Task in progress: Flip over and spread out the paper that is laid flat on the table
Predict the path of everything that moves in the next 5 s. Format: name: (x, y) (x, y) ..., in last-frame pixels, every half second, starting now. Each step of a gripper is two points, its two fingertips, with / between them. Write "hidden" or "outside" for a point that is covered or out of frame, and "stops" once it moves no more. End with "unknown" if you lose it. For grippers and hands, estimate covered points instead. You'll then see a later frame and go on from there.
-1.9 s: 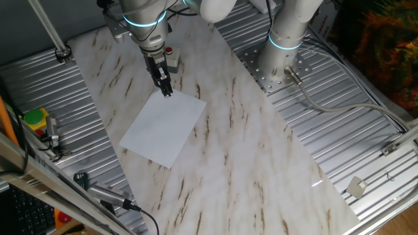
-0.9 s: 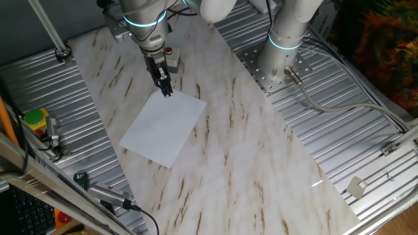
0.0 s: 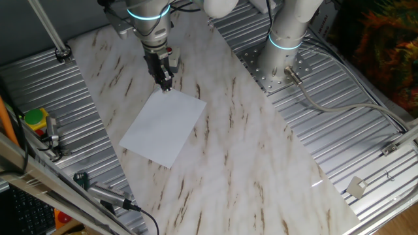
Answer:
gripper: (166, 93)/(158, 82) (163, 88)/(162, 86) (163, 87)/(163, 86) (163, 88)/(162, 87) (163, 87)/(162, 86) (163, 87)/(162, 86) (160, 89)/(160, 89) (160, 88)/(160, 88) (156, 94)/(156, 94) (155, 95)/(155, 95) (154, 91)/(154, 91)

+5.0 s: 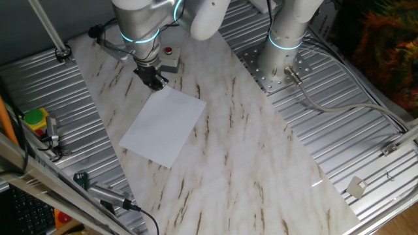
gripper: (154, 91)/(154, 91) (152, 90)/(152, 90) (151, 91)/(151, 91) (147, 90)/(147, 90) (146, 91)/(146, 91) (146, 91)/(146, 91) (148, 91)/(148, 91) (149, 91)/(149, 91) (152, 92)/(148, 91) stops

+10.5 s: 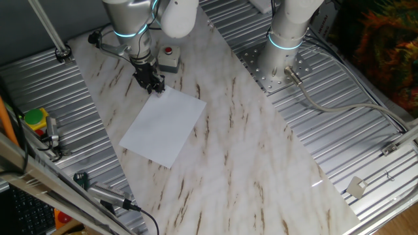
white sheet of paper: (163, 125) (163, 125) (164, 126) (163, 125) (162, 123) (160, 118) (157, 113) (155, 110) (152, 107) (148, 103) (146, 102)
gripper: (160, 98)/(152, 95) (158, 97)/(154, 96) (156, 97)/(156, 97) (155, 96)/(155, 96) (153, 90)/(153, 90) (153, 84)/(153, 84) (152, 78)/(152, 78) (150, 73)/(150, 73) (148, 72)/(148, 72) (146, 67)/(146, 67) (143, 66)/(143, 66)

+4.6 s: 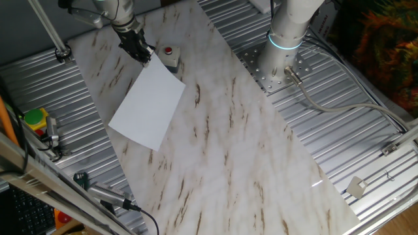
white sheet of paper: (148, 102) (145, 102) (143, 98) (142, 94) (140, 91) (139, 91) (140, 90) (142, 87) (143, 85) (146, 84) (149, 84)
gripper: (146, 67)/(146, 67) (143, 66)/(143, 66) (143, 61)/(143, 61) (142, 55)/(142, 55) (143, 54)/(143, 54) (142, 53)/(142, 53) (144, 52)/(144, 52) (147, 49)/(147, 49) (149, 48)/(149, 48) (153, 47)/(153, 47) (154, 47)/(154, 47)

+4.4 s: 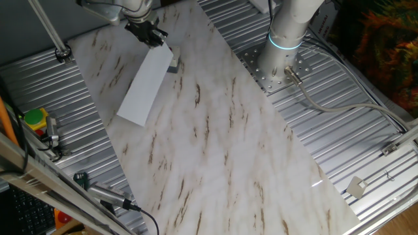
white sheet of paper: (146, 84) (148, 84) (151, 84) (152, 84) (152, 85) (152, 85) (153, 85) (152, 89) (155, 91) (157, 91) (156, 88)
gripper: (153, 47)/(153, 47) (154, 47)/(154, 47) (156, 47)/(156, 47) (158, 49)/(158, 49) (159, 49)/(159, 49) (160, 49)/(160, 49) (162, 51)/(162, 51) (165, 57)/(165, 57) stops

